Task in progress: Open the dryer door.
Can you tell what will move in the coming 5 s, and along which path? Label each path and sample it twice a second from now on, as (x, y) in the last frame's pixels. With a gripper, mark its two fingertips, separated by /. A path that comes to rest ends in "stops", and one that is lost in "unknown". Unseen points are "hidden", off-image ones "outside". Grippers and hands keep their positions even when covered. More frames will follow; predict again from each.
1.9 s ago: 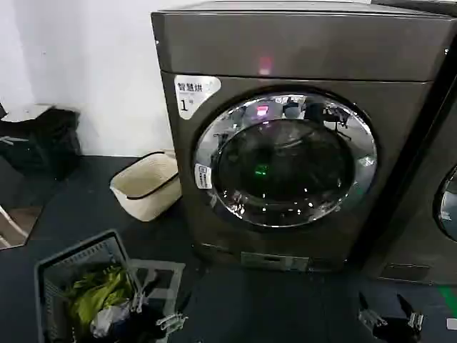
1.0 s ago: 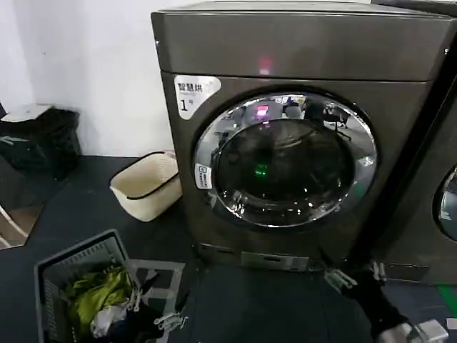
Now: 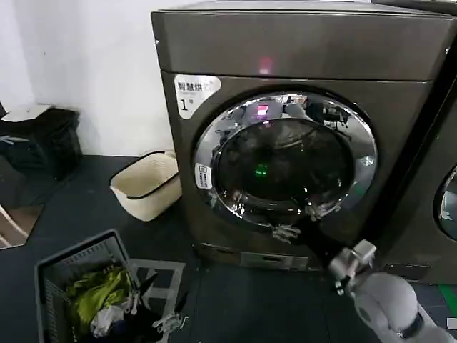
round glass dryer door with chrome rim: (284, 161) (284, 161) (284, 161) (284, 161) (284, 161) (284, 161) (284, 162) (283, 167) (284, 179) (289, 188) (294, 198)
left gripper: (156, 273)/(187, 292) (155, 274)/(187, 292) (155, 274)/(186, 292) (154, 274)/(186, 291) (154, 273)/(186, 290) (154, 272)/(186, 289) (154, 270)/(186, 287) (153, 269)/(185, 286) (151, 257)/(182, 274) (148, 239)/(177, 257) (152, 218)/(178, 238)
right gripper: (261, 216)/(292, 198) (245, 202)/(274, 182) (230, 192)/(257, 171) (217, 187)/(243, 168) (207, 184)/(230, 166) (195, 183)/(219, 165) (191, 191)/(212, 169) (191, 212)/(208, 182) (203, 244)/(211, 203) (235, 273)/(238, 222) (270, 304)/(263, 247)

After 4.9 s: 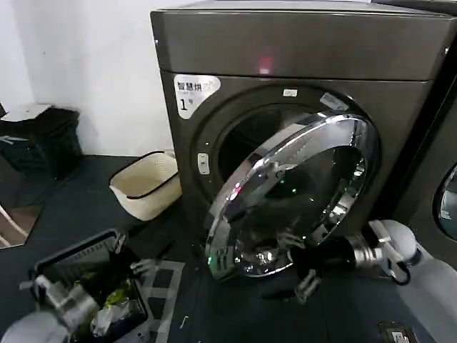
round glass dryer door with chrome rim: (293, 196) (298, 205) (299, 209) (306, 215) (336, 226) (372, 237) (408, 245) (428, 241) (437, 239) stops
left gripper: (146, 224)/(174, 243) (177, 197)/(197, 217) (218, 200)/(235, 233) (248, 207)/(264, 245) (279, 210)/(297, 249) (312, 212)/(331, 251) (346, 217)/(369, 258) (373, 221)/(399, 260) (380, 218)/(405, 255) (379, 220)/(407, 257) (350, 225)/(377, 258)
right gripper: (261, 297)/(258, 237) (305, 335)/(281, 284) (351, 342)/(320, 290) (409, 334)/(414, 286) outside outside outside outside outside outside outside

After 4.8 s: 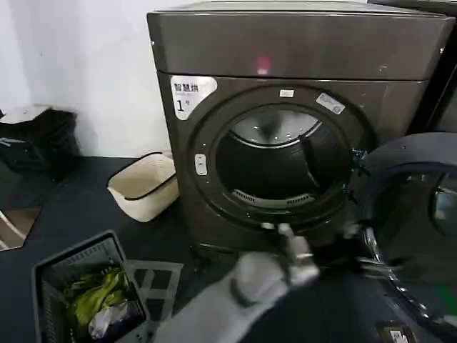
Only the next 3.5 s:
left gripper: (381, 222)/(410, 259) (304, 229)/(328, 256) (228, 235)/(247, 254) (151, 242)/(165, 252) (121, 279)/(131, 290) (115, 292)/(132, 304) (111, 296)/(129, 303) (109, 297)/(119, 301)

